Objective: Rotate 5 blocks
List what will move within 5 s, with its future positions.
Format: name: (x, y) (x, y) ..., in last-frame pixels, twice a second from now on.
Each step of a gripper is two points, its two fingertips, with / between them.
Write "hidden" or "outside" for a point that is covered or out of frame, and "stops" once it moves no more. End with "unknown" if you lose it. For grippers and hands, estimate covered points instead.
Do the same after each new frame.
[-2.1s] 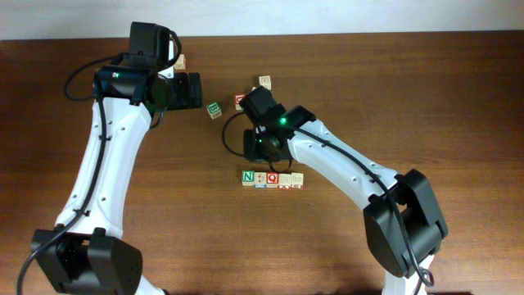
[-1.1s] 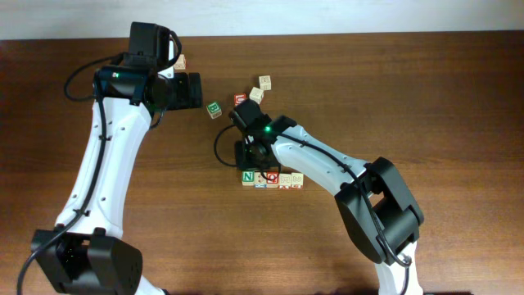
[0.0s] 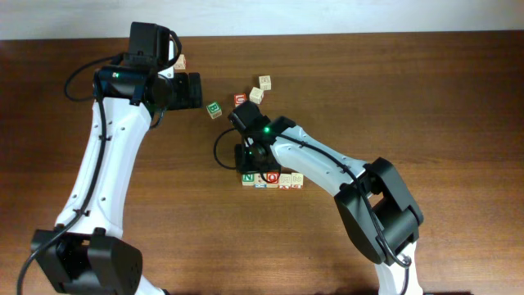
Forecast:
robot's left gripper: (152, 97)/(196, 92) (152, 97)/(196, 92) (152, 97)/(196, 92) (152, 97)/(196, 92) (152, 97)/(196, 92) (152, 97)/(196, 92) (152, 97)/(196, 93) (183, 102)/(190, 101) (193, 110)/(193, 110) (209, 139)/(209, 139) (217, 145)/(217, 145)
robot's right gripper: (246, 168)/(251, 167) (246, 168)/(251, 168) (246, 169)/(250, 169) (246, 170)/(250, 169) (245, 168)/(250, 167) (274, 107)/(286, 107) (315, 104)/(323, 103) (397, 113)/(410, 113) (352, 145)/(361, 146) (338, 166)/(346, 168) (339, 166)/(346, 169)

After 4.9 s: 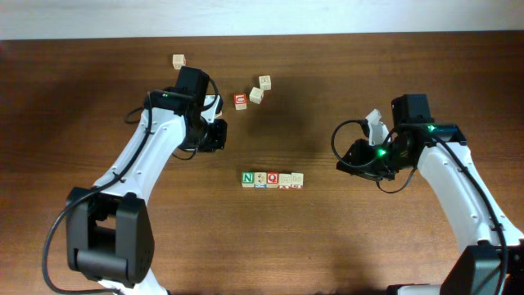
robot's left gripper: (217, 145)/(217, 145) (217, 143)/(217, 143) (218, 142)/(218, 142) (217, 145)/(217, 145) (221, 160)/(221, 160) (222, 163)/(222, 163) (222, 162)/(222, 162) (225, 164)/(225, 164) (224, 163)/(224, 163) (225, 163)/(225, 163) (228, 163)/(228, 163)
robot's right gripper: (339, 166)/(346, 168) (339, 166)/(346, 169) (339, 166)/(347, 169) (338, 170)/(345, 173) (337, 171)/(345, 174) (327, 170)/(335, 173) (328, 169)/(336, 172) (328, 170)/(336, 173) (322, 173)/(327, 174) stops

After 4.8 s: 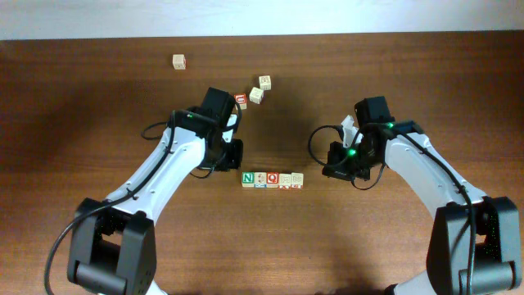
green N block: (248, 179) (248, 179) (248, 179) (248, 179) (248, 179) (249, 179) (248, 179) (246, 178) (243, 177) (237, 176) (233, 175)
blue-sided picture block: (260, 179) (260, 179) (260, 179) (260, 179) (260, 179) (260, 179) (260, 179) (258, 179) (255, 178) (249, 176) (243, 174)
red Q block: (273, 179) (273, 179) (273, 179) (273, 179) (273, 179) (273, 179) (273, 179) (270, 179) (266, 178) (260, 175) (255, 172)
red-sided cream block: (285, 181) (285, 181) (285, 181) (285, 181) (285, 181) (285, 181) (285, 181) (282, 181) (279, 179) (273, 175) (267, 171)
cream picture block: (297, 180) (297, 180) (297, 180) (297, 180) (297, 180) (297, 180) (296, 180) (294, 180) (291, 178) (285, 174) (280, 169)
robot's left gripper: (229, 163)/(229, 163) (227, 163)/(227, 163) (223, 171)/(223, 171) (228, 173)/(228, 173) (236, 179)/(236, 179) (239, 180)/(239, 180) (240, 179)/(240, 179) (238, 178)/(238, 178) (236, 178)/(236, 178) (230, 177)/(230, 177) (225, 176)/(225, 176)
robot's right gripper: (324, 172)/(324, 172) (324, 172)/(324, 172) (314, 174)/(314, 174) (311, 177)/(311, 177) (310, 178)/(310, 179) (308, 179)/(308, 179) (304, 183)/(305, 183) (302, 183)/(302, 183) (300, 180)/(300, 180) (293, 176)/(294, 176) (286, 170)/(287, 170)

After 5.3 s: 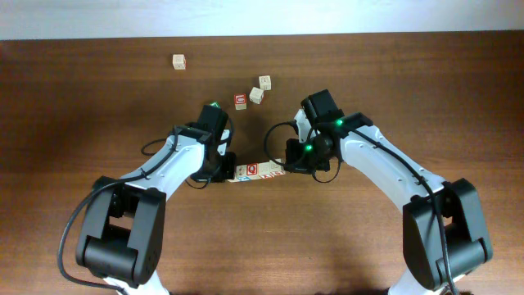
green N block: (231, 175) (229, 175) (226, 175) (231, 175) (244, 175) stops
red-sided cream block: (264, 170) (261, 168) (257, 167) (252, 165) (246, 164) stops
cream picture block: (278, 167) (274, 165) (269, 163) (260, 160) (246, 159) (246, 160) (242, 161) stops
robot's left gripper: (224, 176)/(224, 176) (223, 176)/(223, 176) (219, 177)/(219, 177) (222, 177)/(222, 177) (239, 180)/(239, 180) (238, 179)/(238, 179) (234, 177)/(234, 177) (234, 177)/(234, 177) (231, 177)/(231, 177) (217, 172)/(217, 172) (174, 130)/(190, 128)
robot's right gripper: (284, 168)/(284, 168) (281, 165)/(281, 165) (273, 164)/(273, 164) (271, 160)/(271, 160) (250, 161)/(251, 161) (250, 161)/(250, 161) (246, 162)/(246, 162) (247, 162)/(247, 162) (250, 163)/(250, 163) (267, 159)/(267, 159) (321, 127)/(340, 125)

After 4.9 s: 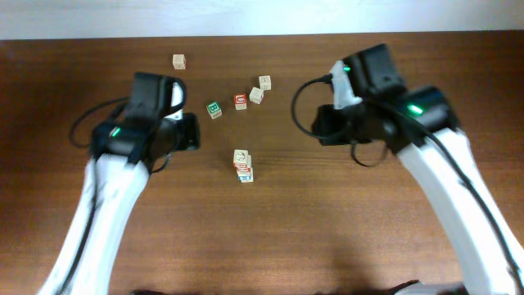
robot's left gripper: (186, 130)/(189, 130) (144, 136)/(193, 132) (144, 136)/(193, 132) (144, 136)/(193, 132) (144, 136)/(193, 132) (144, 136)/(193, 132) (144, 136)/(193, 132) (142, 137)/(192, 132) (136, 146)/(186, 149) (136, 178)/(183, 182) (137, 184)/(182, 187)
robot's right gripper: (314, 129)/(327, 128) (364, 156)/(416, 149) (390, 139)/(446, 139) (382, 172)/(429, 167) (370, 181)/(413, 178) stops

